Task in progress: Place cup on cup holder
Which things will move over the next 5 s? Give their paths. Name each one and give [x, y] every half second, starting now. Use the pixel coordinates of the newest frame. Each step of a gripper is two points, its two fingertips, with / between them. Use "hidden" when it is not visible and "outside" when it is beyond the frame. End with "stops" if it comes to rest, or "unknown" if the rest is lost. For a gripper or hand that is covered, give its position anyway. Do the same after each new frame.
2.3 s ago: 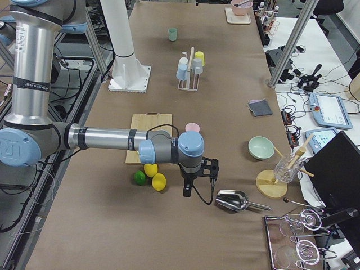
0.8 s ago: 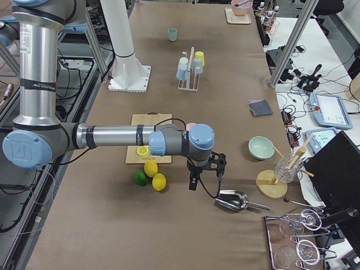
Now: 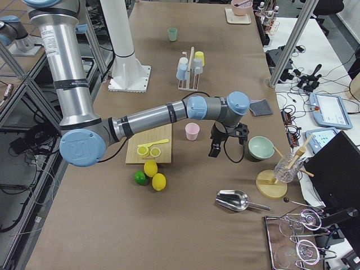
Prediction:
robot's left gripper: [191, 11]/[191, 16] [198, 10]/[198, 15] [209, 10]/[209, 15] [220, 12]/[221, 18] [219, 19]/[221, 25] [214, 22]/[216, 29] [209, 27]/[211, 34] [207, 30]/[208, 37] [204, 36]/[204, 43] [197, 40]/[197, 46] [190, 42]/[189, 48]
robot's right gripper: [212, 140]/[210, 156] [211, 123]/[211, 138] [211, 127]/[210, 141] [211, 127]/[210, 141] [210, 123]/[209, 135] [205, 125]/[204, 138] [201, 127]/[201, 139] [199, 126]/[199, 138] [198, 125]/[198, 137] [197, 126]/[197, 138] [195, 129]/[196, 141]

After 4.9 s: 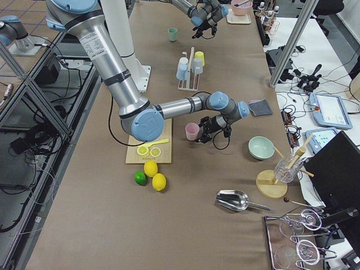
pink cup: [192, 132] [192, 132] [192, 132] [192, 132] [193, 131] [194, 131] [196, 131] [204, 133] [209, 134] stops
green cup: [173, 34] [173, 34] [173, 34] [173, 34] [173, 34] [172, 34] [172, 34] [171, 34] [174, 32] [183, 27] [191, 21]
robot's left gripper: [190, 42]/[190, 48] [186, 43]/[185, 49] [183, 43]/[182, 49] [180, 43]/[178, 50] [176, 44]/[174, 51] [174, 43]/[171, 49] [173, 43]/[170, 50] [170, 44]/[167, 50] [169, 45]/[167, 50] [175, 41]/[173, 46] [185, 35]/[185, 40]
robot's right gripper: [196, 129]/[196, 141] [195, 129]/[195, 141] [194, 128]/[194, 140] [193, 128]/[192, 140] [191, 130]/[190, 140] [190, 129]/[189, 138] [196, 130]/[195, 139] [208, 128]/[208, 139] [208, 132]/[209, 143] [204, 134]/[206, 146] [209, 129]/[211, 141]

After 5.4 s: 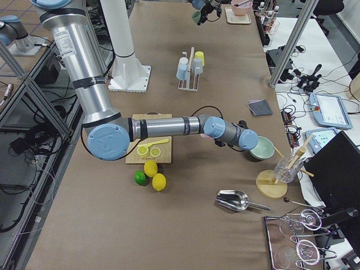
pink cup: [209, 132] [211, 119] [213, 105] [217, 86] [221, 70] [222, 58] [219, 53] [212, 53] [205, 52] [202, 53] [200, 55]
green cup: [197, 17] [212, 15] [226, 12] [235, 9] [236, 6] [233, 8] [225, 16] [214, 23] [203, 31] [197, 35] [193, 38]
robot's left gripper: [195, 31]/[195, 36] [210, 29]/[211, 34] [225, 25]/[227, 29] [235, 19]/[238, 22] [237, 12]/[238, 13] [235, 18]/[235, 18] [227, 24]/[227, 23] [215, 32]/[215, 31] [206, 37]/[205, 36] [199, 42]/[198, 41] [196, 42]/[194, 43]
robot's right gripper: [210, 123]/[212, 135] [211, 112]/[214, 123] [211, 96]/[217, 104] [214, 80]/[221, 85] [218, 62]/[227, 65] [220, 54]/[228, 55] [216, 47]/[224, 47] [205, 46]/[213, 45] [198, 48]/[207, 46] [199, 52]/[208, 50] [196, 54]/[206, 52]

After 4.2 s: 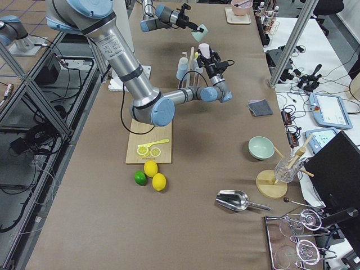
pink cup: [204, 52] [201, 54] [199, 56] [198, 58] [197, 61] [197, 65] [197, 70] [197, 71] stops
green cup: [199, 33] [195, 36] [192, 39] [188, 41] [187, 43] [186, 44] [186, 46] [187, 45] [187, 45] [187, 47] [185, 52]
robot's left gripper: [203, 40]/[202, 39] [197, 43]/[195, 42] [195, 44]/[193, 45] [192, 47]/[191, 48] [190, 49]/[188, 50] [189, 50]/[188, 52] [190, 51]/[188, 53] [190, 52]/[188, 54] [190, 51]/[189, 54] [190, 49]/[189, 52] [191, 48]/[190, 51]
robot's right gripper: [198, 49]/[208, 47] [198, 53]/[207, 51] [195, 55]/[204, 52] [191, 55]/[200, 53] [192, 56]/[201, 54] [193, 56]/[202, 54] [194, 57]/[206, 54] [197, 59]/[209, 56] [198, 66]/[210, 65] [204, 69]/[215, 70] [208, 69]/[215, 74]

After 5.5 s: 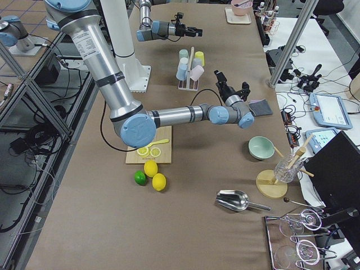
robot's left gripper: [200, 40]/[200, 42] [208, 33]/[208, 36] [217, 33]/[217, 37] [219, 37]/[219, 43] [218, 38]/[218, 44] [217, 33]/[216, 39] [214, 24]/[212, 30] [208, 19]/[206, 25] [201, 17]/[199, 22] [197, 16]/[196, 21] [196, 17]/[195, 22]
robot's right gripper: [215, 71]/[217, 82] [214, 82]/[214, 94] [203, 99]/[202, 112] [194, 116]/[194, 130] [189, 129]/[189, 145] [185, 141]/[185, 158] [188, 148]/[187, 165] [190, 160]/[190, 177] [191, 169]/[189, 186] [194, 173]/[191, 192] [196, 172]/[194, 191]

